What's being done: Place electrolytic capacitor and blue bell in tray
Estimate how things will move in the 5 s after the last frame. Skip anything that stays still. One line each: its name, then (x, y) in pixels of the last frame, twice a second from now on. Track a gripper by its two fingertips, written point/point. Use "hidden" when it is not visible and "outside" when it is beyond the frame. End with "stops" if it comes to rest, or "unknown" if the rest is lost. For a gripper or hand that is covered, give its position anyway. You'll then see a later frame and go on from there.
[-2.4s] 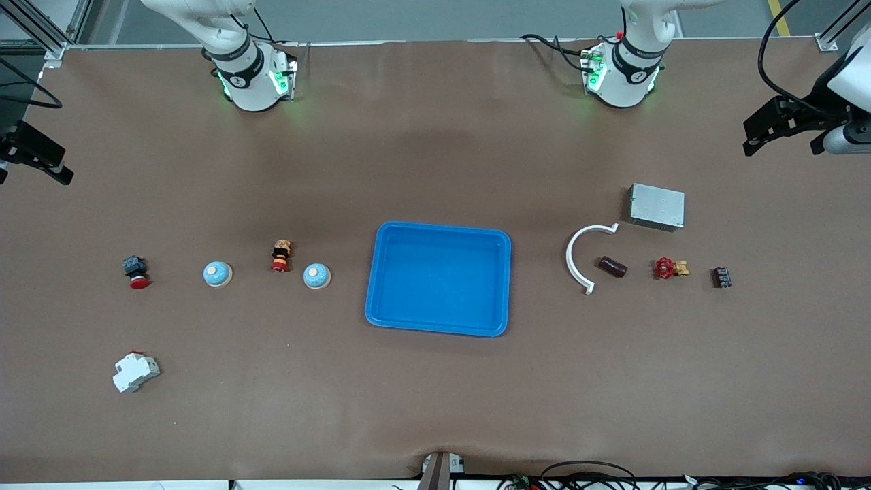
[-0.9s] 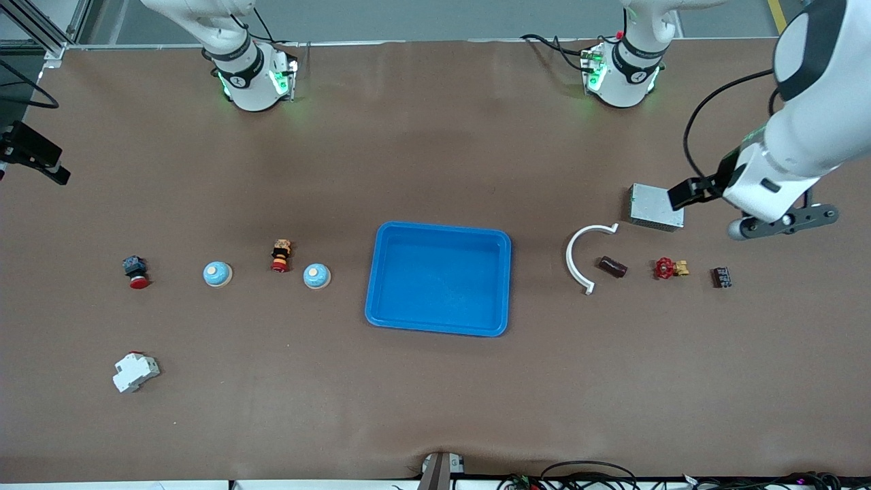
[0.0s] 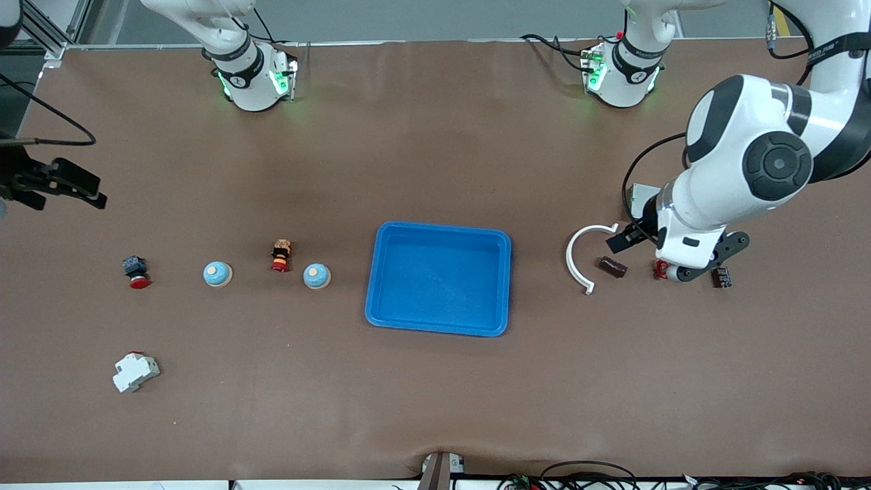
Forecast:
robot's left gripper: (614, 244)/(652, 221) (593, 261)/(622, 231) (588, 266)/(613, 233) (588, 268)/(611, 235) (583, 274)/(604, 242) (579, 273)/(598, 241) (607, 278)/(623, 246) (608, 281)/(622, 251) (611, 277)/(622, 255) (613, 273)/(618, 263) (628, 285)/(633, 273)
robot's right gripper: (49, 207)/(105, 205) (103, 243)/(150, 240) (168, 257)/(210, 259) (223, 262)/(264, 267) (254, 273)/(292, 278) (273, 280)/(310, 284) (285, 279)/(321, 283) (292, 275)/(327, 279) (293, 278)/(328, 281) stops

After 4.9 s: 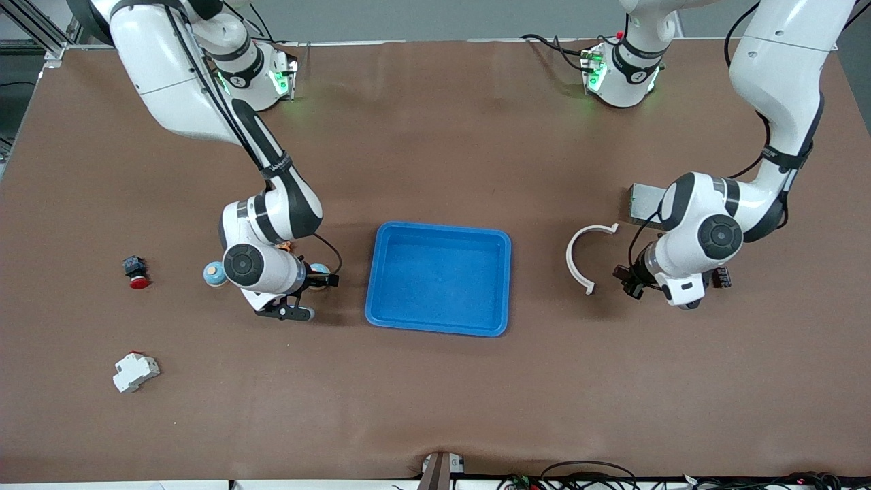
light blue bell: (316, 276) (316, 276) (317, 274) (328, 269) (359, 260) (390, 254) (401, 258) (401, 263) stops
dark brown electrolytic capacitor: (625, 275) (619, 276) (604, 276) (586, 275) (559, 269) (525, 258) (499, 250) (482, 250) stops
robot's left gripper: (625, 284)/(630, 273) (621, 286)/(627, 275) (607, 288)/(614, 277) (587, 285)/(595, 274) (562, 282)/(571, 272) (520, 266)/(530, 256) (499, 255)/(508, 244) (481, 254)/(489, 244) (480, 257)/(488, 247) (479, 264)/(492, 248) (486, 280)/(507, 251)
robot's right gripper: (297, 278)/(331, 281) (303, 279)/(326, 282) (303, 279)/(326, 281) (308, 274)/(332, 278) (347, 261)/(370, 269) (376, 257)/(399, 266) (387, 259)/(409, 267) (386, 265)/(408, 273) (387, 265)/(409, 273) (391, 263)/(412, 271) (393, 262)/(415, 269)

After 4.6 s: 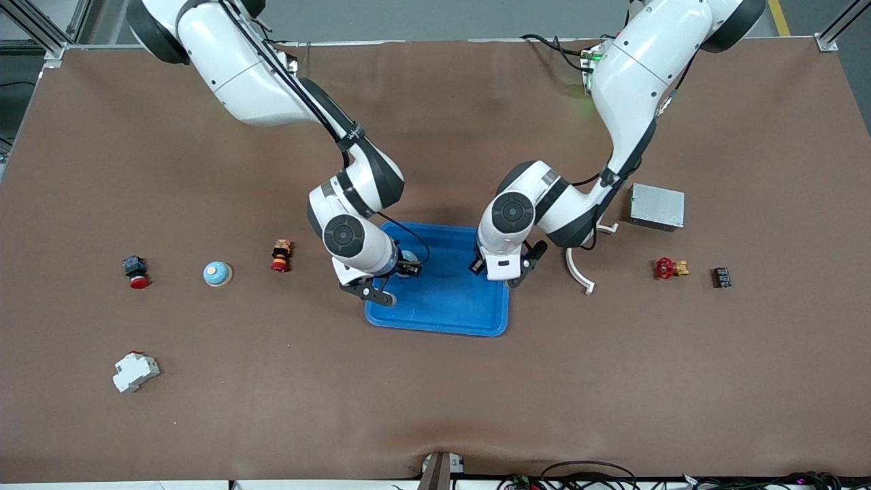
robot's left gripper: (478, 267)/(494, 247) (490, 282)/(511, 252) (520, 290)/(541, 259) (560, 292)/(585, 261) (599, 299)/(627, 269) (645, 286)/(681, 261) (694, 277)/(735, 258) (727, 270)/(771, 258) (743, 262)/(786, 257) (755, 265)/(793, 264) (729, 273)/(766, 274)
robot's right gripper: (391, 263)/(413, 271) (394, 261)/(416, 268) (392, 259)/(420, 268) (392, 254)/(426, 264) (353, 242)/(392, 249) (302, 239)/(345, 238) (242, 248)/(285, 240) (196, 262)/(236, 251) (167, 278)/(206, 265) (189, 281)/(224, 269) (197, 282)/(231, 269)

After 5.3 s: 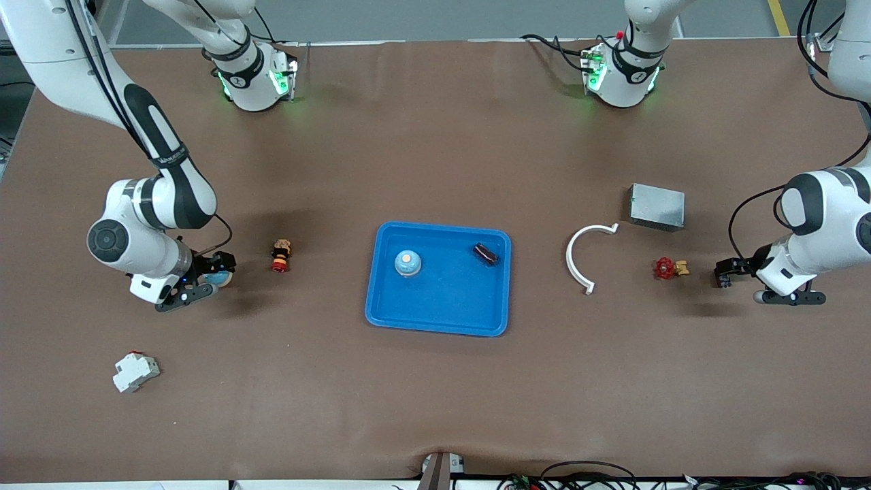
light blue bell: (216, 274) (216, 274) (216, 274) (216, 274) (215, 275) (214, 275) (211, 274) (258, 276) (329, 271) (373, 289) (390, 296)
black electrolytic capacitor: (721, 278) (722, 279) (722, 281) (720, 290) (713, 294) (680, 299) (629, 305) (576, 302) (542, 299) (500, 308) (483, 304)
robot's left gripper: (719, 273)/(752, 274) (716, 276)/(742, 275) (719, 279)/(731, 279) (713, 294)/(725, 293) (706, 296)/(719, 293) (672, 303)/(684, 298) (622, 309)/(633, 302) (569, 306)/(580, 297) (537, 301)/(547, 292) (495, 311)/(502, 301) (477, 303)/(485, 294)
robot's right gripper: (196, 282)/(230, 269) (197, 281)/(230, 268) (198, 282)/(231, 269) (200, 283)/(232, 271) (205, 283)/(227, 274) (203, 283)/(226, 274) (198, 282)/(222, 273) (243, 283)/(269, 279) (315, 275)/(341, 277) (360, 290)/(385, 294) (377, 296)/(402, 300)

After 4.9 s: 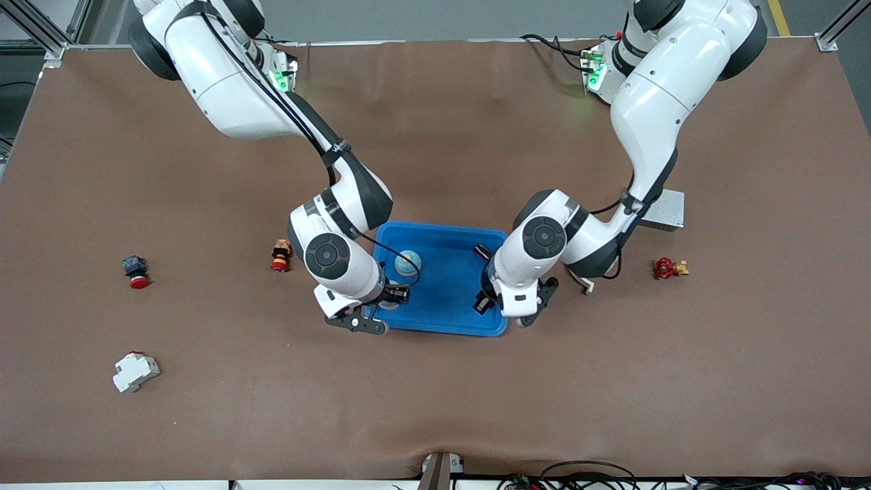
robot's left gripper: (479, 304)/(487, 294) (474, 307)/(485, 291) (473, 324)/(493, 295) (498, 345)/(517, 313) (509, 337)/(532, 306) (567, 319)/(598, 288) (615, 295)/(656, 269) (665, 276)/(714, 256) (726, 239)/(783, 223) (786, 185)/(847, 172) (798, 158)/(859, 148)
robot's right gripper: (376, 295)/(401, 300) (380, 298)/(403, 302) (380, 299)/(404, 303) (381, 299)/(404, 303) (381, 298)/(404, 303) (387, 294)/(411, 298) (383, 295)/(412, 300) (375, 288)/(411, 294) (342, 258)/(383, 263) (276, 221)/(321, 222) (203, 192)/(252, 190)

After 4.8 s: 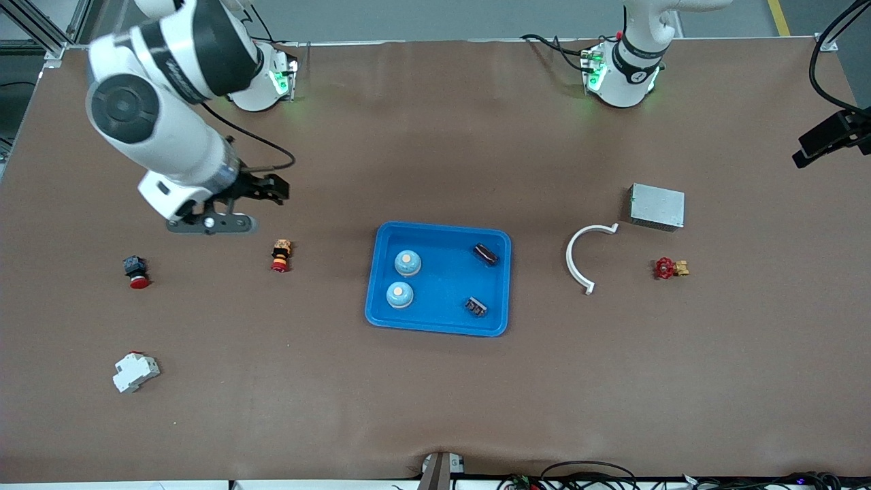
robot's left gripper: (797, 163)/(857, 151) (797, 157)/(858, 150) (783, 166)/(844, 161) (752, 176)/(812, 174) (750, 183)/(809, 180) (750, 183)/(809, 180) (748, 183)/(807, 180) (749, 183)/(808, 180) (745, 179)/(803, 176) (728, 177)/(786, 174) (727, 177)/(786, 174)
robot's right gripper: (233, 200)/(280, 200) (155, 188)/(205, 189) (105, 184)/(156, 186) (45, 183)/(101, 184) (45, 174)/(101, 174) (46, 171)/(102, 171) (48, 169)/(104, 170) (43, 169)/(99, 169) (34, 168)/(91, 169) stops

